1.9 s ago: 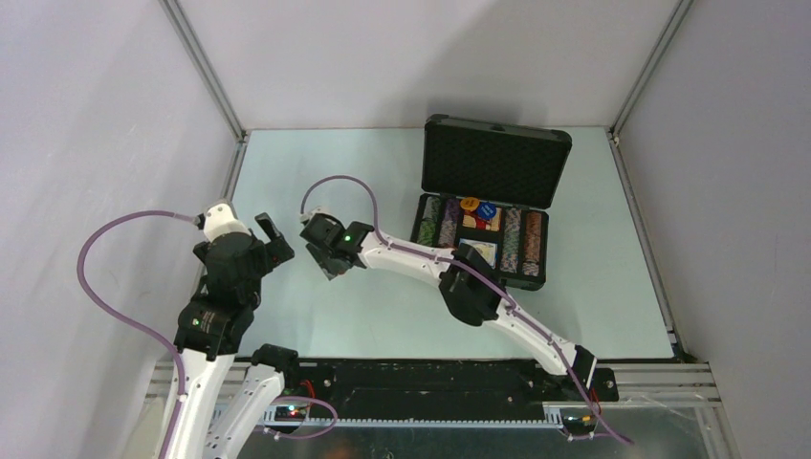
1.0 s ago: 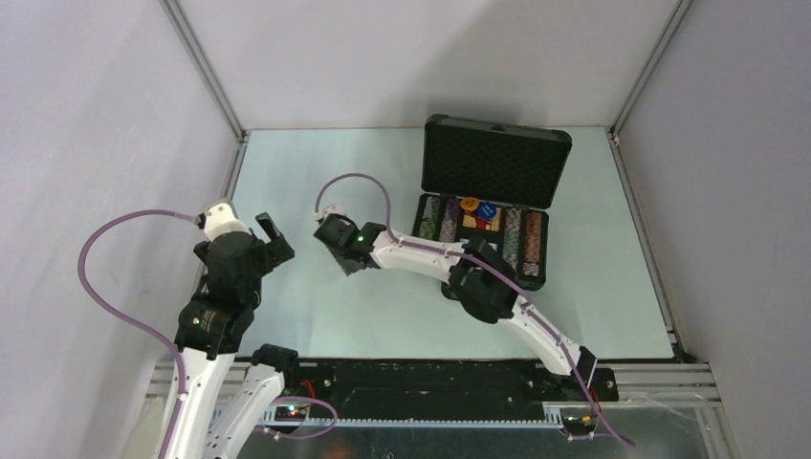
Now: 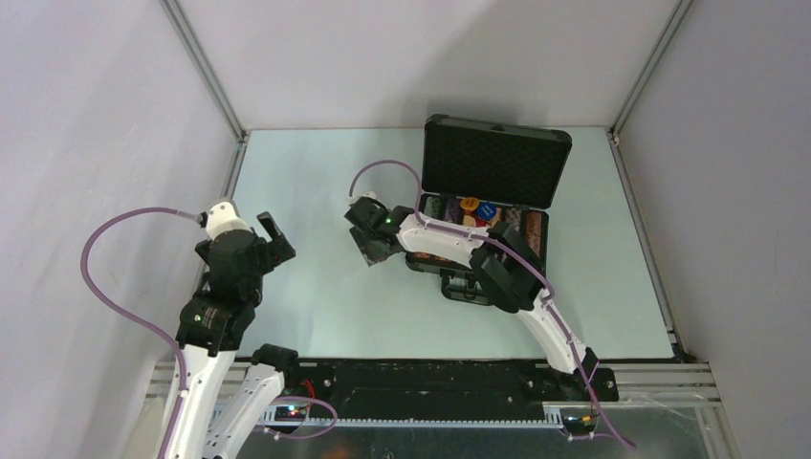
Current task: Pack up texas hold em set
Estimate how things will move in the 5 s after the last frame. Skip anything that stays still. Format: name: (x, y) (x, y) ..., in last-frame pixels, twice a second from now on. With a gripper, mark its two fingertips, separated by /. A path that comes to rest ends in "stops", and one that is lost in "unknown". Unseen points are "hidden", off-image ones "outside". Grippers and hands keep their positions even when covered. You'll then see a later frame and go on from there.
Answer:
orange poker chip: (379, 256) (379, 256) (379, 256) (417, 254) (450, 252) stops
robot's right gripper: (375, 258)/(394, 248) (374, 257)/(386, 250) (376, 254)/(386, 249) (387, 225)/(399, 220) (434, 242)/(447, 238) (443, 246)/(456, 242) (445, 250)/(460, 245) (442, 250)/(463, 244) (443, 250)/(460, 245) stops

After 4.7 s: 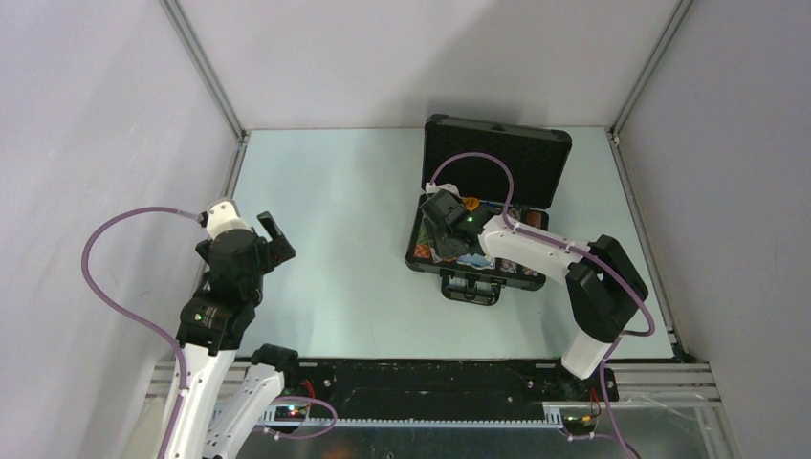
robot's right gripper: (440, 254)/(458, 249) (441, 253)/(456, 249) (442, 252)/(452, 249) (445, 250)/(451, 248) (456, 249)/(461, 248) (459, 248)/(462, 247) (457, 246)/(459, 246) (460, 240)/(460, 240) (458, 235)/(458, 235) (445, 251)/(445, 251) (441, 262)/(441, 262)

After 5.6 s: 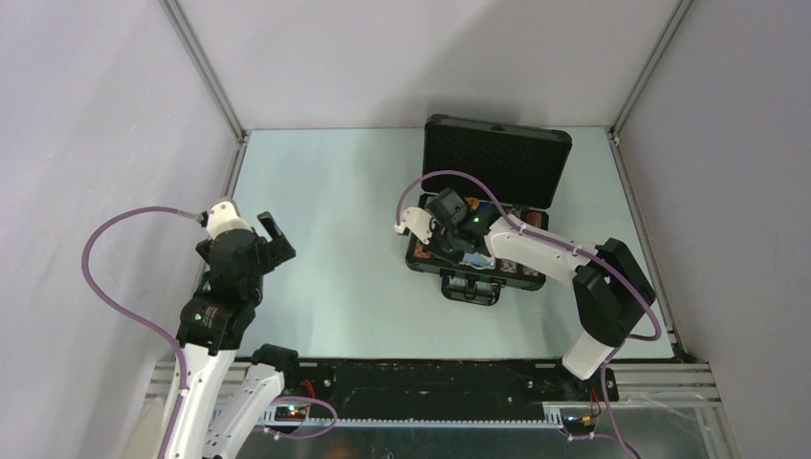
robot's right gripper: (444, 255)/(444, 255) (446, 254)/(446, 253) (444, 256)/(446, 250) (437, 238)/(451, 218) (455, 228)/(475, 215) (460, 241)/(474, 231) (459, 242)/(470, 234) (461, 234)/(464, 232) (472, 226)/(482, 222) (472, 226)/(485, 226) (464, 229)/(478, 231)

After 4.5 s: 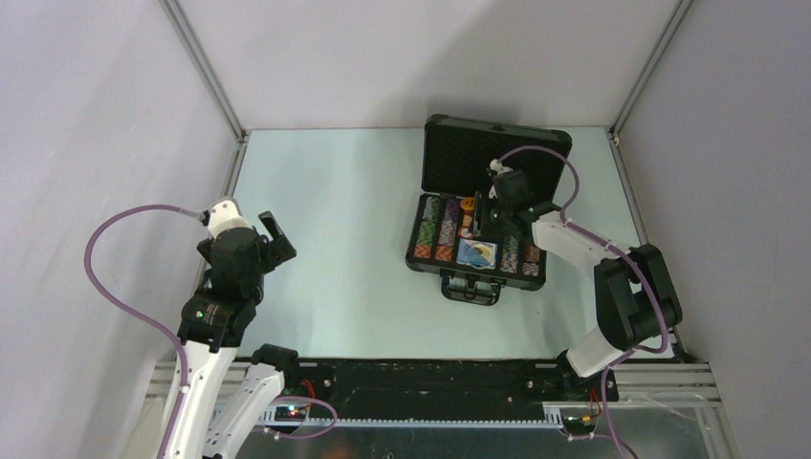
robot's right gripper: (471, 229)/(485, 229) (464, 229)/(478, 231) (465, 230)/(478, 232) (460, 230)/(472, 231) (456, 228)/(467, 229) (458, 223)/(470, 224) (461, 229)/(474, 230) (457, 226)/(469, 228) (451, 229)/(463, 230) (446, 229)/(461, 230) (445, 229)/(456, 229)

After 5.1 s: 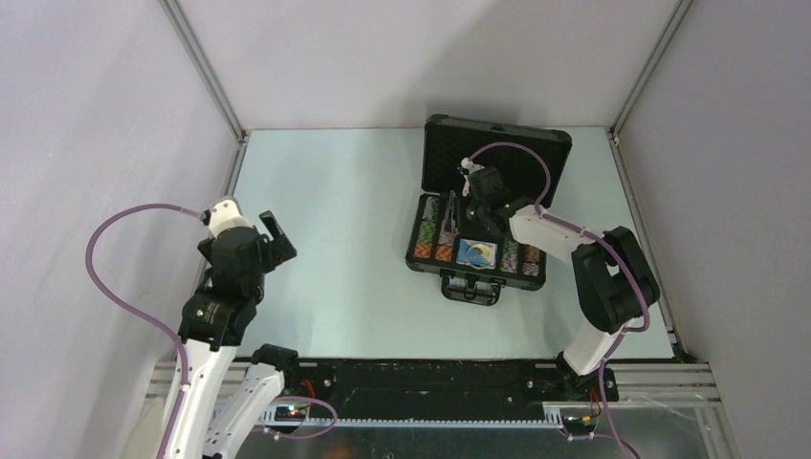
robot's right gripper: (446, 229)/(456, 228) (458, 230)/(459, 230) (467, 223)/(467, 223) (433, 252)/(433, 252) (436, 260)/(436, 260) (441, 258)/(441, 258) (442, 259)/(442, 257) (441, 262)/(443, 257) (442, 259)/(444, 253) (444, 252)/(446, 248) (441, 253)/(443, 250)

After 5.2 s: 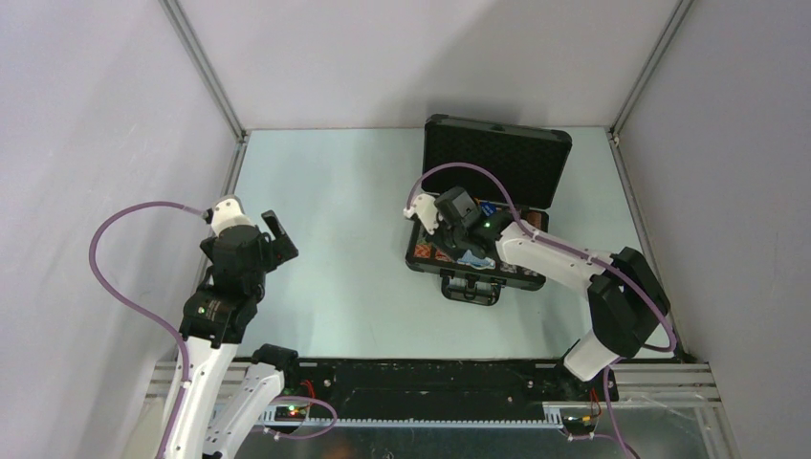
robot's right gripper: (443, 249)/(447, 244) (441, 235)/(457, 231) (444, 247)/(456, 246) (448, 244)/(451, 243) (454, 240)/(455, 240) (460, 242)/(461, 242) (459, 242)/(462, 242) (460, 242)/(460, 242) (460, 244)/(462, 243) (458, 239)/(458, 239) (446, 246)/(446, 246)

